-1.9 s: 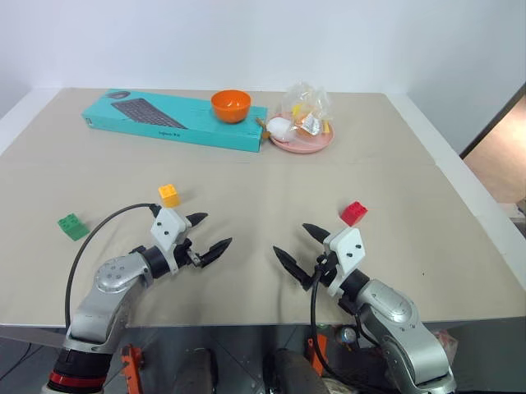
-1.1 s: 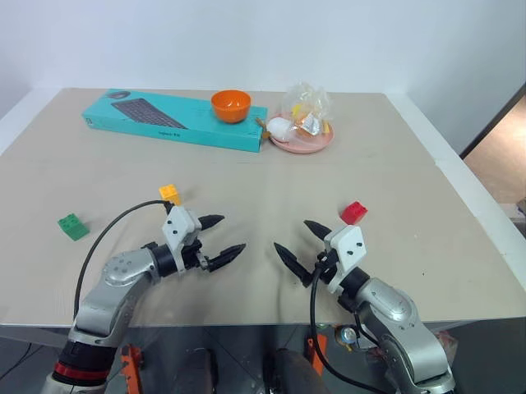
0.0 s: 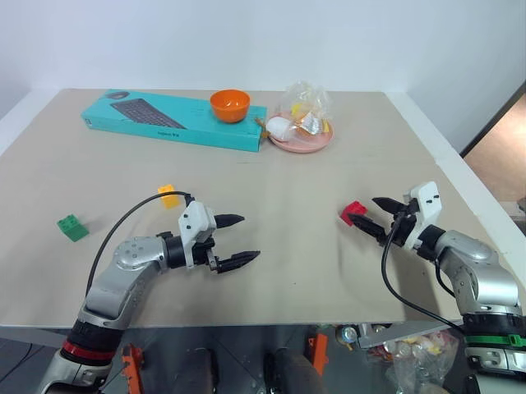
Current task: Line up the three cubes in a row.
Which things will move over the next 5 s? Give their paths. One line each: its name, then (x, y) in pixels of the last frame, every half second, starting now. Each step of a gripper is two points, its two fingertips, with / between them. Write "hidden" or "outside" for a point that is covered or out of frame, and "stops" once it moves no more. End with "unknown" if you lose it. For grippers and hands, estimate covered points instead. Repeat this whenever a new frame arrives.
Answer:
red cube: (353, 213) (353, 213) (340, 213) (279, 226) (266, 232) stops
green cube: (73, 227) (73, 227) (73, 227) (73, 227) (73, 227) (73, 227) hidden (73, 227) (73, 227) (72, 226) (85, 213)
left gripper: (245, 218)/(261, 251) (244, 221)/(260, 254) (238, 221)/(254, 255) (223, 227)/(236, 263) (220, 230)/(232, 266) (217, 225)/(232, 260) (125, 195)/(161, 209) (48, 215)/(94, 205) (48, 216)/(85, 208) (65, 224)/(83, 222) (77, 213)/(96, 213)
right gripper: (372, 199)/(348, 215) (364, 206)/(341, 218) (347, 207)/(332, 217) (282, 215)/(274, 234) (268, 220)/(262, 241) (264, 215)/(262, 245) (264, 188)/(254, 224) (238, 180)/(227, 219) (229, 182)/(220, 222) (231, 182)/(222, 222) (237, 182)/(228, 222)

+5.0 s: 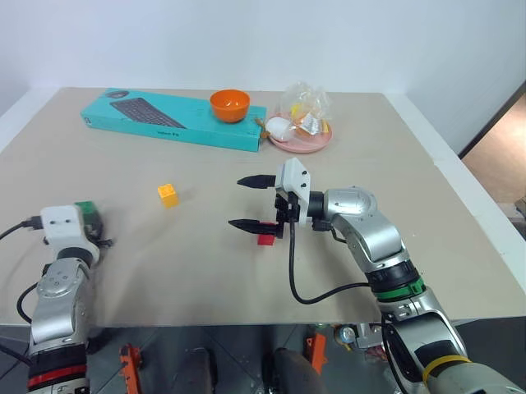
green cube: (85, 213) (173, 235) (205, 233) (226, 235) stops
yellow cube: (168, 195) (168, 195) (168, 195) (168, 195) (168, 195) (168, 195) (168, 195) (168, 195) (168, 195) (173, 205) (177, 216)
left gripper: (77, 213)/(96, 213) (165, 231)/(181, 244) (200, 227)/(211, 243) (223, 227)/(230, 244) (226, 224)/(232, 244) (228, 216)/(228, 247) (209, 203)/(213, 233) (185, 189)/(196, 214) (164, 180)/(181, 200) (170, 192)/(183, 213) (176, 205)/(185, 226)
right gripper: (237, 182)/(228, 222) (251, 190)/(243, 231) (265, 201)/(257, 241) (275, 208)/(266, 247) (275, 208)/(266, 247) (276, 209)/(267, 248) (276, 208)/(268, 247) (277, 207)/(269, 246) (279, 208)/(270, 246) (281, 208)/(272, 246) (283, 208)/(274, 246)

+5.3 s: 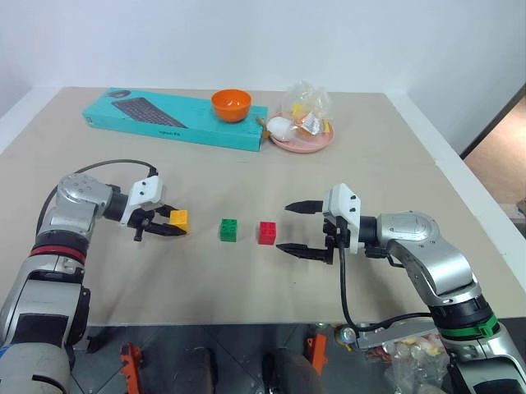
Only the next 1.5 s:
left gripper: (179, 213)/(187, 233) (186, 216)/(187, 242) (193, 218)/(187, 252) (209, 162)/(223, 191)
right gripper: (284, 208)/(275, 245) (283, 208)/(275, 247) (282, 209)/(274, 248) (298, 176)/(279, 210)

